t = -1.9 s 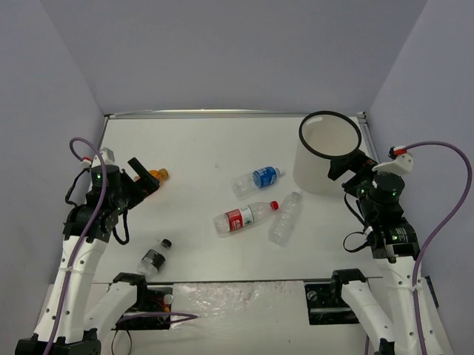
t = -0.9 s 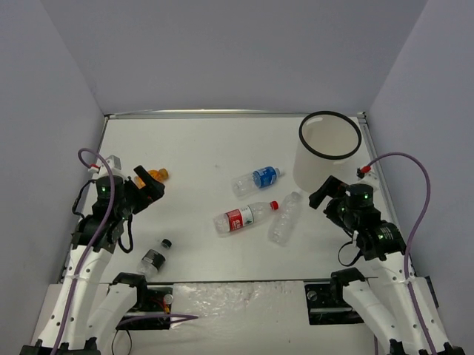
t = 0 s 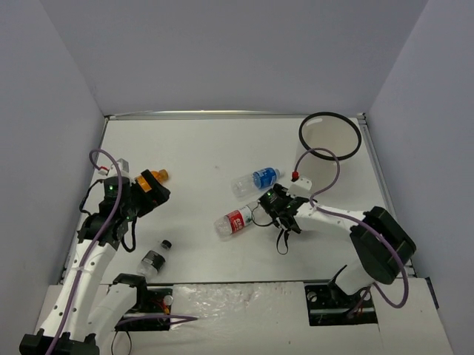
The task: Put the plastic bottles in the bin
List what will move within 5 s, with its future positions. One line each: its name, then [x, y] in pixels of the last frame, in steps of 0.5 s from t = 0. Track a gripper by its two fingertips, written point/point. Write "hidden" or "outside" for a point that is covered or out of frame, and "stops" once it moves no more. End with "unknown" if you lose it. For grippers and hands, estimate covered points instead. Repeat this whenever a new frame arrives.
clear unlabeled bottle: [285, 218] [289, 212] [324, 146] [340, 113] [314, 150] hidden hidden [313, 149] stops
blue-label bottle: [257, 180] [257, 180] [257, 180] [257, 180] [257, 180] [257, 180] [257, 180] [258, 179] [259, 171] [292, 113] [328, 100]
right gripper: [268, 210]/[295, 227] [283, 204]/[300, 214] [312, 151]/[330, 157] [330, 116]/[352, 119] [320, 123]/[348, 124] [266, 168]/[278, 145] [248, 182]/[248, 155] [236, 189]/[231, 162] [240, 179]/[236, 159] [278, 113]/[292, 108] [319, 94]/[341, 98]

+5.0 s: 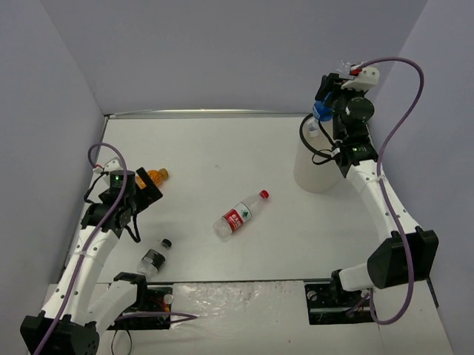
blue-label bottle: [329, 97] [321, 150] hidden hidden hidden hidden hidden hidden hidden hidden hidden
red-label bottle: [240, 214] [240, 214] [240, 214] [240, 214] [241, 216] hidden [341, 100] [345, 113] [343, 135] [335, 149] [335, 149]
left gripper: [140, 169]/[121, 186] [139, 170]/[121, 186] [137, 171]/[118, 187] [138, 174]/[118, 189] [138, 174]/[118, 189] [136, 175]/[117, 190] [135, 175]/[115, 191] [134, 175]/[115, 191] [136, 173]/[117, 189] [139, 167]/[129, 194] [132, 168]/[135, 199]
right gripper: [319, 92]/[341, 97] [315, 115]/[346, 120] [280, 142]/[309, 138] [245, 208]/[235, 173] [228, 231]/[214, 197] [217, 209]/[215, 181] [272, 142]/[288, 131] [331, 106]/[353, 109] [333, 120]/[358, 122] [324, 121]/[359, 114] [312, 133]/[344, 128]

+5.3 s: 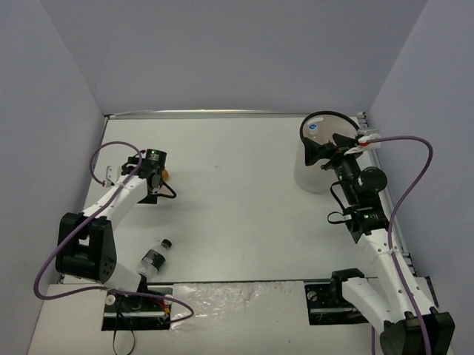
orange bottle: [150, 180] [150, 180] [152, 181] [163, 171] [225, 177] [219, 179] [254, 155] [294, 126] [335, 101] [331, 113] [327, 124]
left gripper: [127, 169]/[138, 201] [130, 164]/[134, 202] [130, 168]/[131, 196] [152, 158]/[149, 183] [227, 169]/[215, 180] [221, 173]/[209, 181] [202, 170]/[186, 182] [179, 166]/[159, 183] [158, 169]/[134, 187] [164, 194]/[134, 210] [170, 220]/[134, 233]
right gripper: [306, 140]/[335, 135] [312, 143]/[344, 139] [316, 145]/[349, 143] [294, 159]/[322, 147] [234, 208]/[253, 186] [213, 212]/[227, 192] [245, 182]/[261, 169] [282, 148]/[300, 142] [321, 123]/[339, 122] [321, 130]/[342, 130] [321, 137]/[344, 138]

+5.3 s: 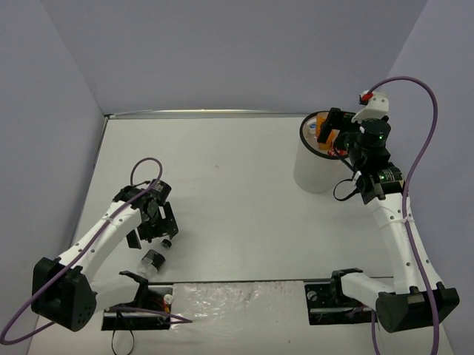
black-label bottle: [153, 260] [156, 260] [166, 262] [179, 259] [225, 235] [234, 224] [231, 220] [245, 190] [303, 136] [328, 128] [329, 139]
left gripper: [173, 235]/[134, 247] [178, 244]/[141, 256] [179, 256]/[147, 265] [189, 255]/[164, 260] [229, 242]/[214, 240] [238, 230]/[223, 229] [234, 226]/[220, 224] [230, 206]/[213, 209] [213, 193]/[193, 197] [192, 181]/[171, 187] [179, 178]/[158, 185]
right gripper: [321, 141]/[345, 143] [318, 141]/[342, 144] [316, 142]/[340, 146] [305, 151]/[329, 158] [253, 182]/[270, 193] [238, 203]/[252, 212] [234, 203]/[246, 211] [251, 175]/[262, 188] [312, 126]/[319, 139] [338, 116]/[348, 129] [339, 138]/[352, 151]

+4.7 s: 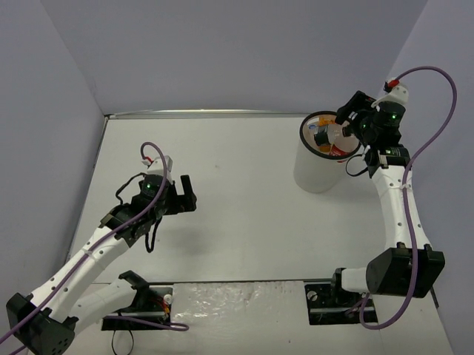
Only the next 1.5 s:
black-label bottle: [328, 135] [329, 141] [330, 148] [330, 152]
left gripper: [185, 177]/[164, 183] [175, 179]/[154, 187] [164, 181]/[142, 191] [158, 182]/[136, 194]
right gripper: [338, 121]/[350, 134] [340, 147]/[353, 161] [343, 176]/[357, 190] [345, 193]/[360, 207]

